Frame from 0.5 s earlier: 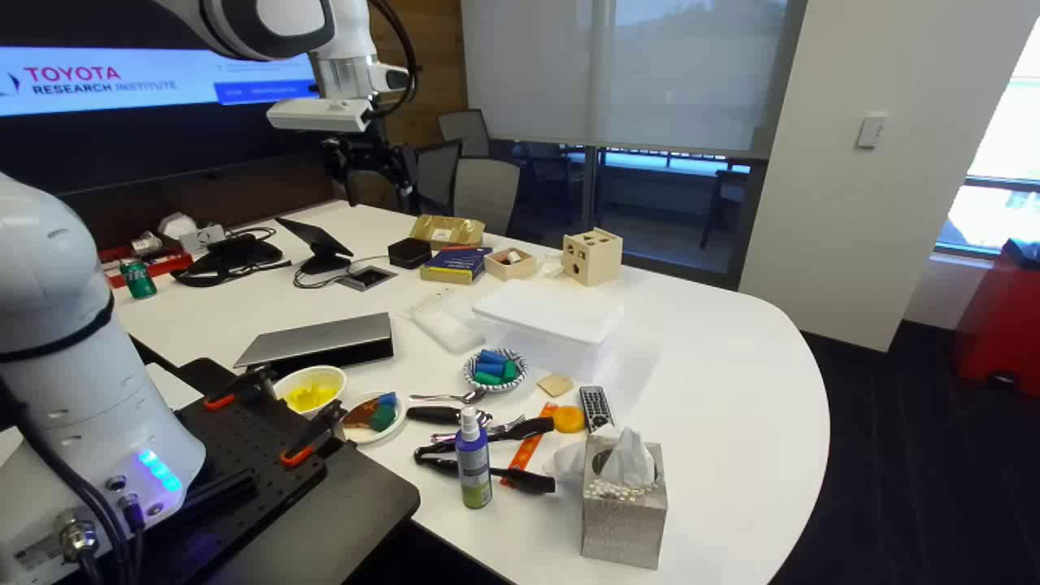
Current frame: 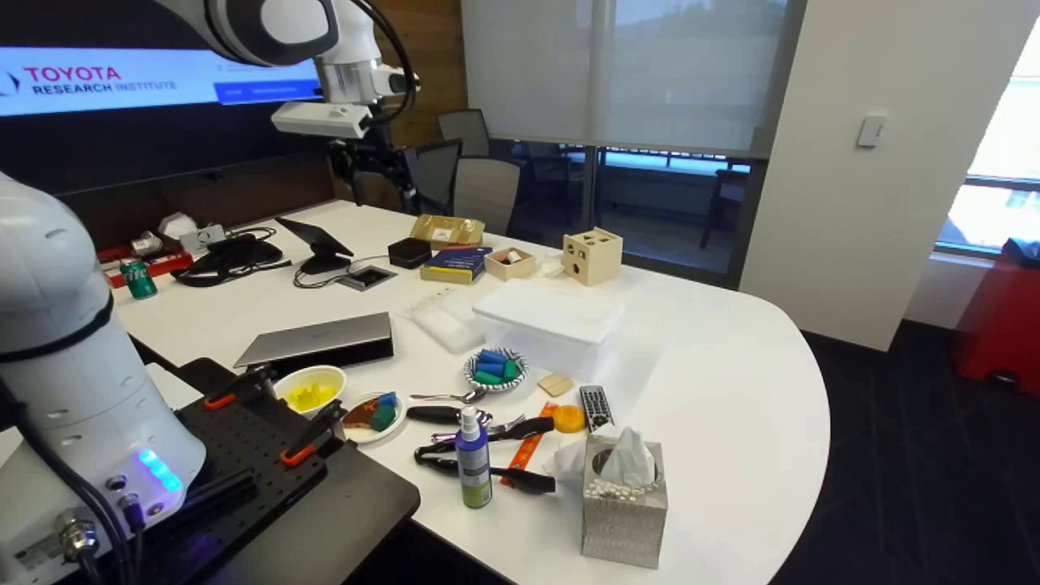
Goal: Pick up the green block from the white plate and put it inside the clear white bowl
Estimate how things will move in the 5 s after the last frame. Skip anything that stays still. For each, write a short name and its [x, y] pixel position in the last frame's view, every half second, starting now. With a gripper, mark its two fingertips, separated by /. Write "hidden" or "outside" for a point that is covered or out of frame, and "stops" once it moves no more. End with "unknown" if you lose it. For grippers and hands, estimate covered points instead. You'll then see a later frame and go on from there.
green block: [382, 418] [382, 418] [382, 418] [382, 418] [382, 418] [382, 418] [382, 418] [382, 418] [385, 410] [391, 395] [397, 381]
gripper: [409, 210]/[366, 204] [444, 265]/[415, 248] [428, 312]/[413, 287] [400, 353]/[403, 323] [374, 389]/[393, 360] [361, 404]/[388, 379] [372, 418]/[398, 393] [372, 425]/[398, 400] [382, 424]/[394, 412] [387, 420]/[399, 408] [396, 397]/[406, 385]

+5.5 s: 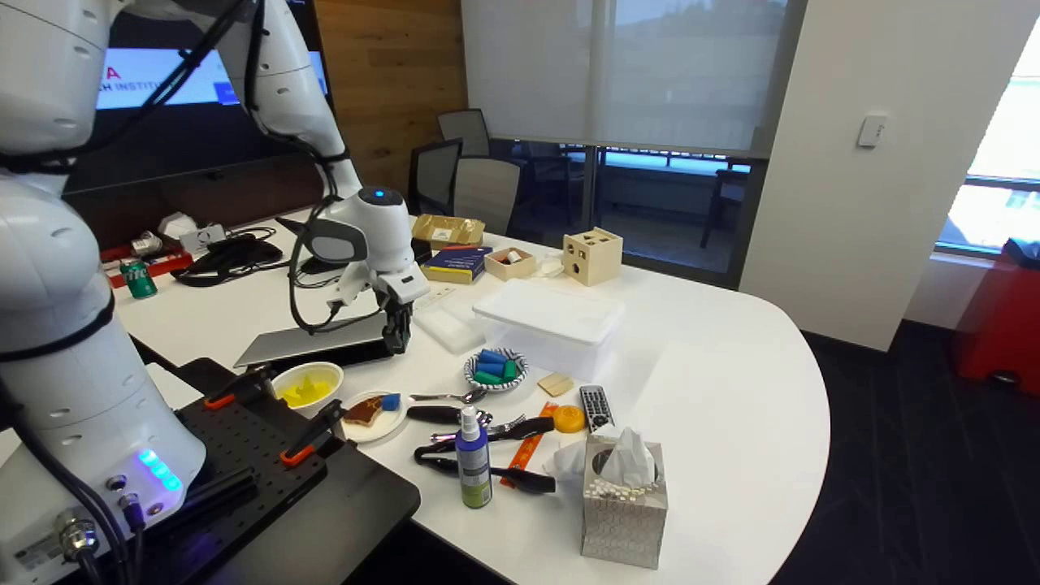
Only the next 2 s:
green block: [396, 343] [362, 329] [330, 345] [322, 364] [314, 384]
gripper: [402, 353]/[406, 339] [366, 338]/[370, 324] [333, 352]/[339, 339] [322, 365]/[329, 352] [320, 372]/[332, 353]

